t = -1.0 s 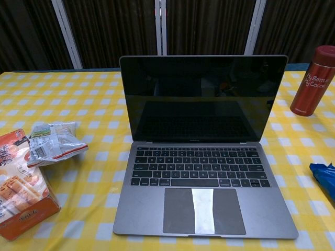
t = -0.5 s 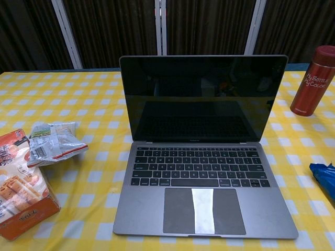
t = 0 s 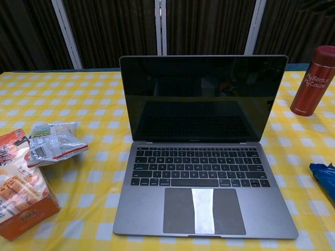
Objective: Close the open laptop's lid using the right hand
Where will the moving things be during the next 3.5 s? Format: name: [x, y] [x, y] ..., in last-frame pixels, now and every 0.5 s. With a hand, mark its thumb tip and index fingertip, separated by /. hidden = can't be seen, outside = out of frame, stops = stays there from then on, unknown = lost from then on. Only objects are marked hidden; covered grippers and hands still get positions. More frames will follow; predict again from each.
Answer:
gray laptop: [203, 147] [203, 147] [203, 148] [203, 163] [204, 186] [204, 191] stops
right robot hand: [331, 3]/[298, 3] [292, 26]/[246, 30] [273, 42]/[227, 52] [272, 67]/[221, 81] [275, 125]/[223, 138] [283, 177]/[236, 189] [298, 166]/[249, 169] [311, 128]/[250, 111]

